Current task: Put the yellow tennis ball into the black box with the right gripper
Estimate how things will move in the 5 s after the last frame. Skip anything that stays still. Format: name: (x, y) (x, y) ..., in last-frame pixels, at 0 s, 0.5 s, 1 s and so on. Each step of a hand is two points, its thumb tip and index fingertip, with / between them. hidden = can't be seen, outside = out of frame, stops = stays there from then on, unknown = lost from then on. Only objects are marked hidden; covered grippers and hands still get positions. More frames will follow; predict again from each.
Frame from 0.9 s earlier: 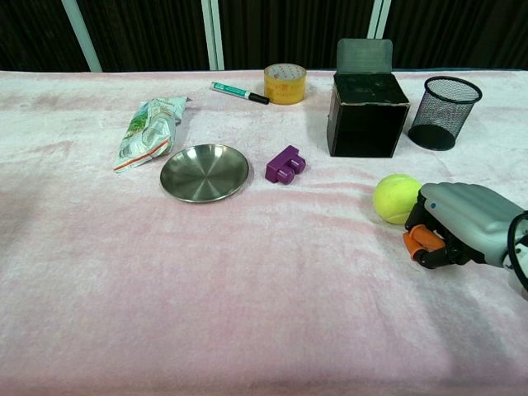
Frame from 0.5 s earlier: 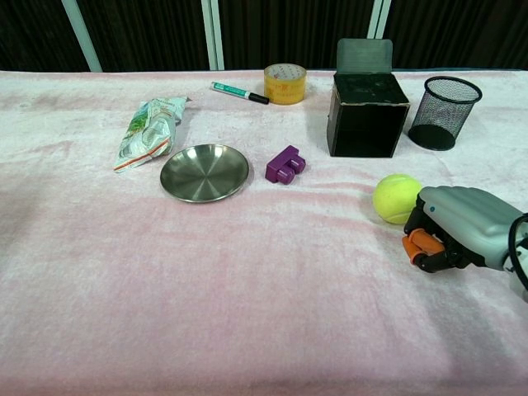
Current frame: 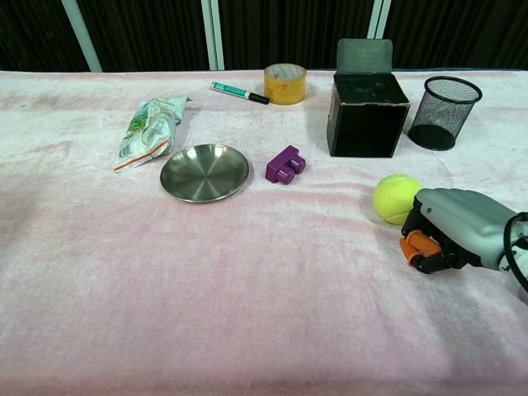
yellow tennis ball: (398, 199) (398, 198) (382, 183) (380, 164) (376, 145) (371, 133) (369, 126) (369, 126) (371, 129) stops
right robot hand: (404, 242)/(436, 251) (398, 240)/(431, 247) (371, 213)/(399, 216) (360, 197)/(384, 198) (355, 176)/(375, 175) (351, 166)/(368, 163) (351, 155)/(366, 153) (350, 159)/(365, 156) (367, 161)/(385, 158) (417, 158)/(441, 151) outside

